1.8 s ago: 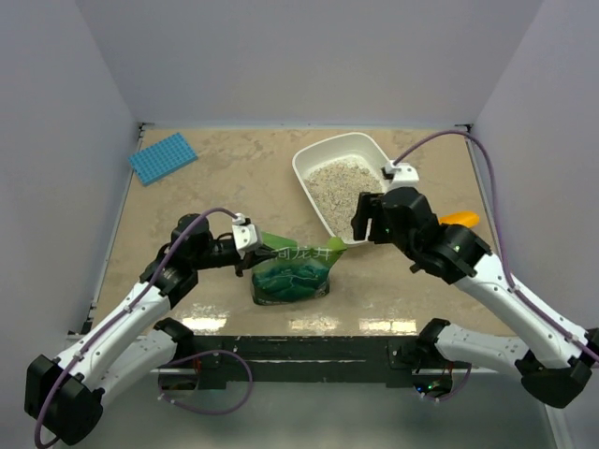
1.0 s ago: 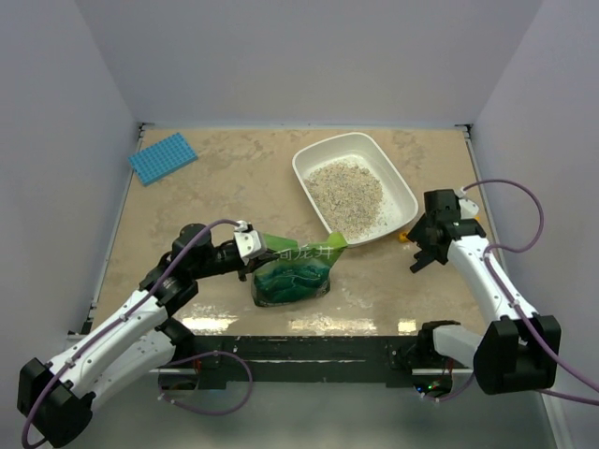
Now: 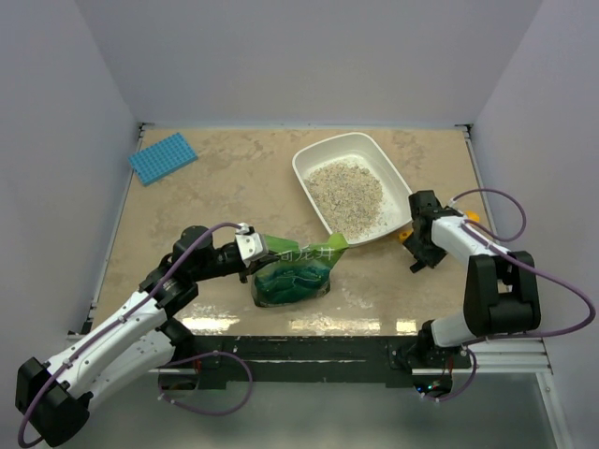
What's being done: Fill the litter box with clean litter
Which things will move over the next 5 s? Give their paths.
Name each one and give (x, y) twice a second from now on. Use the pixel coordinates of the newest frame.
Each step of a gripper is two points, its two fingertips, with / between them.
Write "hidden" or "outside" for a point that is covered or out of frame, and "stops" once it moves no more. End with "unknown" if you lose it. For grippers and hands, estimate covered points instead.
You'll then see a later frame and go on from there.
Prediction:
black bag clip: (423, 260) (425, 261) (428, 256) (437, 220) (418, 206) (363, 222) (318, 231) (310, 231) (307, 231) (300, 232) (300, 234)
robot's left gripper: (279, 256)/(279, 256) (279, 256)/(279, 256) (279, 255)/(279, 255) (276, 244)/(281, 259) (279, 204)/(286, 223) (299, 223)/(298, 243) (301, 230)/(296, 249) (303, 233)/(299, 248) (305, 231)/(304, 244) (302, 235)/(301, 243) (301, 241)/(301, 241)
robot's right gripper: (416, 252)/(430, 264) (421, 253)/(430, 260) (430, 252)/(431, 252) (439, 225)/(439, 225) (420, 183)/(420, 183) (362, 215)/(362, 215) (325, 229)/(325, 228) (321, 223)/(321, 223) (319, 230)/(319, 229) (311, 229)/(311, 229) (311, 236)/(309, 220)

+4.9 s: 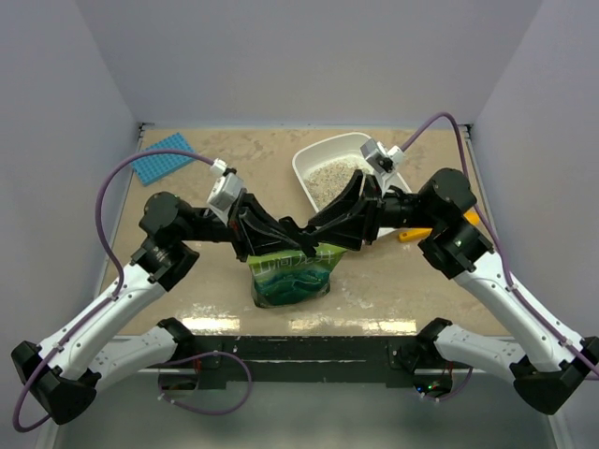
black bag clip: (299, 236) (300, 223) (303, 222) (303, 222) (301, 223) (299, 224) (300, 223) (298, 223) (308, 220) (320, 234) (321, 239)
robot's left gripper: (302, 241)/(302, 241) (301, 230)/(301, 230) (303, 228)/(303, 228) (303, 229)/(303, 229) (301, 230)/(301, 230) (300, 231)/(300, 231) (301, 230)/(301, 230) (298, 218)/(296, 252) (280, 224)/(286, 263) (283, 245)/(290, 277) (283, 252)/(286, 267)
robot's right gripper: (311, 236)/(309, 223) (321, 232)/(320, 206) (311, 229)/(312, 206) (311, 228)/(312, 205) (311, 224)/(313, 202) (311, 226)/(312, 203) (310, 229)/(310, 207) (309, 216)/(309, 215) (320, 209)/(320, 208) (332, 229)/(332, 229) (331, 234)/(332, 233)

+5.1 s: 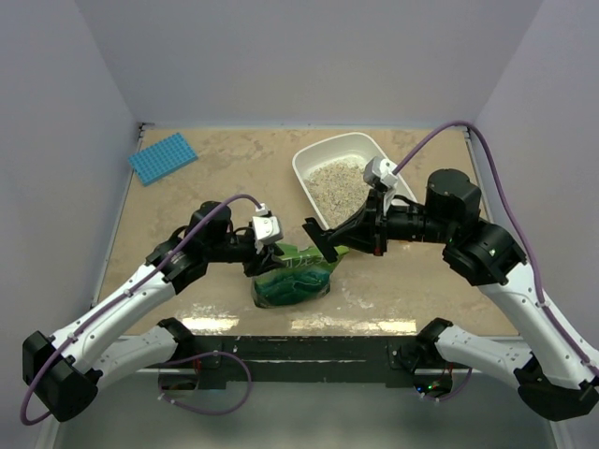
black bag clip: (321, 239) (315, 242) (306, 246) (296, 251) (295, 251) (305, 252) (313, 251) (315, 253) stops
robot's left gripper: (283, 254)/(286, 263) (285, 257)/(285, 257) (284, 257)/(284, 257) (284, 258)/(284, 258) (284, 258)/(284, 258) (284, 257)/(284, 257) (283, 256)/(283, 256) (283, 258)/(283, 258) (280, 259)/(280, 259) (279, 259)/(279, 259) (272, 209)/(288, 245)
robot's right gripper: (331, 235)/(331, 234) (326, 235)/(326, 234) (311, 240)/(311, 239) (304, 248)/(304, 247) (301, 249)/(300, 248) (313, 249)/(313, 248) (319, 246)/(319, 245) (320, 252)/(320, 251) (316, 259)/(315, 248) (320, 241)/(333, 202) (334, 201)/(369, 180)

